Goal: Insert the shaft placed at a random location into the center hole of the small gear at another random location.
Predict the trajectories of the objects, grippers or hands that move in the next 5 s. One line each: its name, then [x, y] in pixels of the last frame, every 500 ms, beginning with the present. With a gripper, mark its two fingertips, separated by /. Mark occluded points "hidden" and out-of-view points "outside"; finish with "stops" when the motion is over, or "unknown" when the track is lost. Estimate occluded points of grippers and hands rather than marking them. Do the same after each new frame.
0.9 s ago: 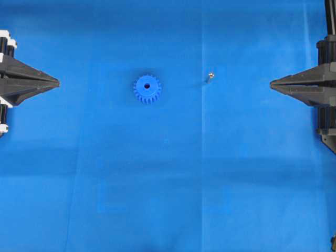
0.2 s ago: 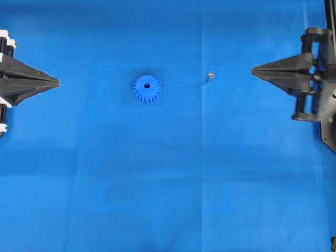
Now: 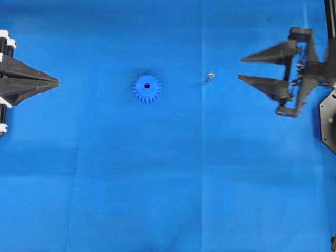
small metal shaft: [210, 78] [210, 78] [210, 78] [210, 76] [211, 74] [216, 68] [206, 65] [176, 68] [145, 71] stops
robot's right gripper: [241, 80]/[244, 59] [215, 85]/[223, 61] [206, 88]/[215, 66] [210, 75]/[211, 72] [211, 75]/[212, 73] [217, 66]/[218, 63] [205, 65]/[206, 62] [162, 67]/[163, 64] [142, 71]/[143, 69] [142, 77]/[143, 74] [142, 76]/[143, 73]

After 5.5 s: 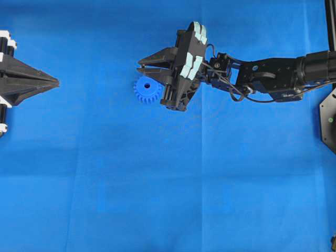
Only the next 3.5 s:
small metal shaft: [143, 69] [145, 76] [144, 79] [144, 76] [144, 77] [145, 82] [146, 85] [146, 85]
robot's right gripper: [140, 69]/[141, 66] [142, 77]/[142, 74] [141, 79]/[142, 76] [139, 73]/[140, 71] [141, 79]/[142, 76] [142, 81]/[143, 79] [143, 85]/[144, 83] [143, 87]/[145, 82]

